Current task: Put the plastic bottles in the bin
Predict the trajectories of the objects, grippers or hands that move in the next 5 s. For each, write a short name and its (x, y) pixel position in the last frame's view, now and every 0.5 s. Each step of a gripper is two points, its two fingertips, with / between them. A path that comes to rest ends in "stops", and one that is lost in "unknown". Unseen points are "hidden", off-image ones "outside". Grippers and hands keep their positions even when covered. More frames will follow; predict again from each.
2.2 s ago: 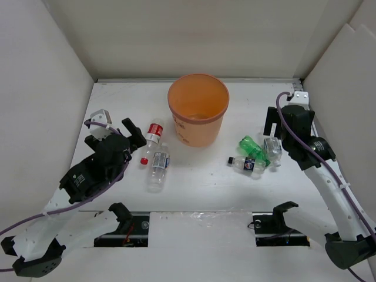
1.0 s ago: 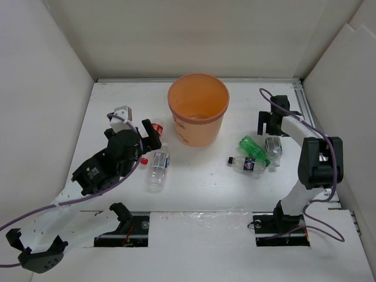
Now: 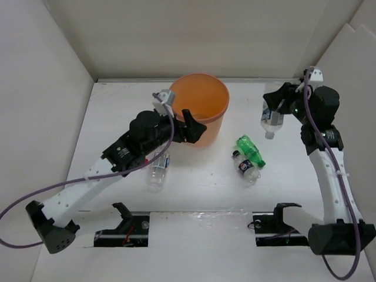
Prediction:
clear bottle with blue-green label: (273, 110) (237, 114) (222, 111) (196, 73) (196, 105) (198, 118) (199, 119) hidden hidden hidden (199, 119)
green plastic bottle: (250, 150) (250, 150) (250, 150) (250, 150) (250, 150) (254, 150) (259, 142) (256, 117) (241, 112) (227, 106) (205, 108)
robot's left gripper: (186, 123)/(206, 127) (223, 118)/(237, 133) (230, 116)/(238, 124) (192, 68)/(206, 68) (185, 80)/(207, 79) (184, 73)/(208, 74) (184, 89)/(206, 93) (233, 113)/(247, 127) (244, 116)/(252, 130) (222, 92)/(232, 95) (184, 83)/(204, 80)
robot's right gripper: (264, 95)/(276, 95) (221, 109)/(226, 102) (214, 108)/(217, 96) (243, 104)/(259, 98) (245, 133)/(264, 133) (240, 145)/(255, 145) (251, 134)/(264, 136) (248, 102)/(257, 99) (231, 106)/(234, 99) (245, 97)/(259, 92) (245, 133)/(264, 132)

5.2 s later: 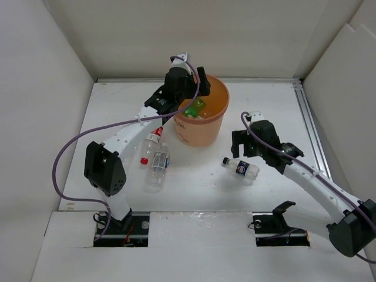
small Pepsi bottle with black cap: (241, 168) (240, 170) (235, 174) (244, 147) (239, 114) (222, 109) (214, 106) (213, 90) (205, 72) (200, 115) (204, 117)
robot's left gripper: (188, 87)/(209, 84) (184, 79)/(206, 78) (173, 89)/(195, 89) (193, 105)/(209, 112) (211, 113)/(215, 131) (218, 115)/(218, 132) (218, 115)/(217, 126) (220, 90)/(224, 97) (200, 78)/(217, 78) (168, 83)/(191, 77) (120, 133)/(137, 120)
robot's right gripper: (233, 149)/(252, 146) (229, 166)/(248, 162) (231, 171)/(236, 170) (230, 156)/(240, 154) (228, 109)/(236, 104) (214, 107)/(218, 100) (202, 109)/(205, 101) (215, 103)/(226, 91) (242, 103)/(263, 96) (242, 110)/(264, 103) (228, 124)/(246, 114)

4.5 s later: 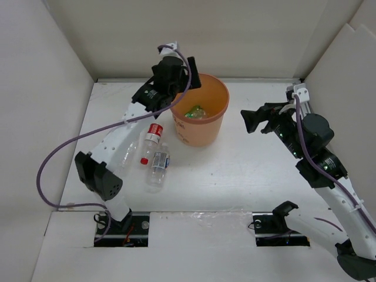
clear unlabelled bottle with white cap: (128, 152) (128, 152) (128, 152) (133, 153) (131, 154) (128, 151) (129, 141) (143, 118) (150, 115) (166, 100) (201, 71)
robot's left gripper: (173, 82)/(196, 77) (119, 132)/(137, 118) (121, 148)/(137, 135) (122, 151)/(138, 138) (120, 151)/(131, 141) (121, 145)/(123, 143) (117, 129)/(122, 123) (140, 106)/(146, 104) (151, 105)/(155, 105) (135, 99)/(150, 93) (132, 119)/(148, 107)
robot's right gripper: (242, 110)/(264, 103) (229, 123)/(247, 114) (220, 133)/(236, 122) (219, 133)/(233, 122) (216, 135)/(231, 124) (206, 143)/(218, 129) (188, 146)/(198, 129) (157, 141)/(167, 126) (141, 138)/(148, 129) (158, 119)/(163, 114) (190, 87)/(201, 81)

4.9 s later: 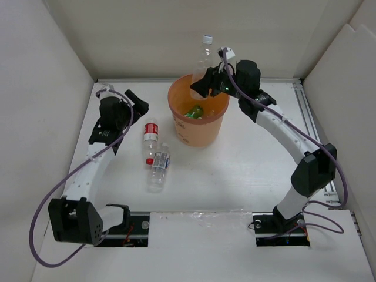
clear unlabelled bottle with white cap: (202, 68) (198, 85) (195, 101) (196, 109) hidden hidden hidden (199, 112) (199, 110) (198, 107) (199, 106)
bottle with red label and red cap: (150, 141) (149, 141) (149, 141) (146, 138) (139, 122) (143, 105) (165, 89) (184, 82) (192, 96) (196, 113) (199, 113)
clear bottle with blue-orange label: (159, 167) (159, 168) (160, 168) (165, 168) (170, 167) stops
robot's left gripper: (131, 116)/(147, 104) (141, 132)/(158, 121) (140, 137)/(156, 127) (141, 133)/(144, 130) (129, 106)/(135, 100) (143, 93)/(149, 91) (146, 93)/(163, 95) (132, 110)/(152, 102) (157, 132)/(177, 129) (162, 141)/(182, 141) (167, 151)/(187, 152)
robot's right gripper: (191, 86)/(198, 82) (196, 90)/(214, 84) (204, 100)/(223, 90) (199, 124)/(217, 111) (174, 139)/(186, 122) (146, 132)/(154, 115) (139, 128)/(142, 121) (184, 79)/(191, 74) (193, 84)/(211, 75) (206, 96)/(225, 85) (206, 105)/(225, 94)

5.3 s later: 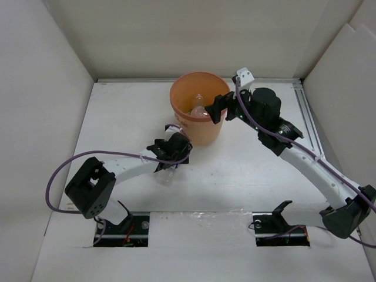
clear bottle with blue-orange label: (171, 165) (181, 166) (194, 153) (190, 119) (195, 106) (200, 99) (204, 88) (201, 75) (187, 94) stops
robot's left gripper: (165, 157)/(183, 157) (174, 166)/(184, 166) (193, 157)/(204, 157) (177, 103)/(189, 102) (187, 90)/(199, 91) (196, 91)/(209, 93) (188, 94)/(216, 98) (163, 109)/(189, 108) (151, 122)/(176, 120) (145, 129)/(170, 124) (137, 141)/(162, 137)
robot's right gripper: (205, 106)/(224, 96) (204, 111)/(223, 99) (224, 108)/(243, 98) (223, 118)/(234, 102) (202, 141)/(202, 119) (190, 133)/(188, 113) (187, 118)/(187, 105) (192, 74)/(199, 65) (196, 76)/(207, 69) (217, 86)/(239, 76) (256, 127)/(280, 120)

